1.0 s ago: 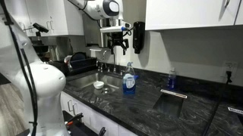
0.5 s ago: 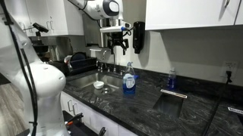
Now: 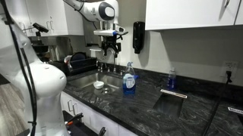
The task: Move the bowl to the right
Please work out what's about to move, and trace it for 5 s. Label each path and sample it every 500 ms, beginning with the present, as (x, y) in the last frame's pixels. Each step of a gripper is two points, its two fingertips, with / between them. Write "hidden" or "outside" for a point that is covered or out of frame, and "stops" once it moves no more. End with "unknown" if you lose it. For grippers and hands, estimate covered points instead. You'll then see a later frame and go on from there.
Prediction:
gripper: (117, 57)/(107, 56) (104, 62)/(96, 60) (96, 72)/(90, 69) (98, 78)/(92, 75) (98, 77)/(92, 74) (99, 77)/(92, 74) (100, 79)/(94, 76) (100, 80)/(94, 77) (99, 82)/(93, 79) (99, 84)/(94, 81) (101, 85)/(96, 82)

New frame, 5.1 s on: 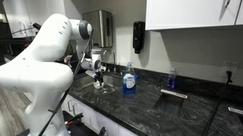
small white bowl: (99, 85) (99, 85) (99, 85) (99, 85) (98, 85) (98, 85) (100, 86) (102, 88) (103, 89) stops
gripper: (101, 85)/(96, 82) (102, 86)/(97, 83) (102, 87)/(98, 84) (101, 88)/(99, 86) (101, 86)/(100, 86) (102, 86)/(101, 86) (103, 87)/(102, 87) (105, 90)/(105, 90) (106, 91)/(106, 90) (106, 91)/(106, 90) (107, 90)/(105, 88)

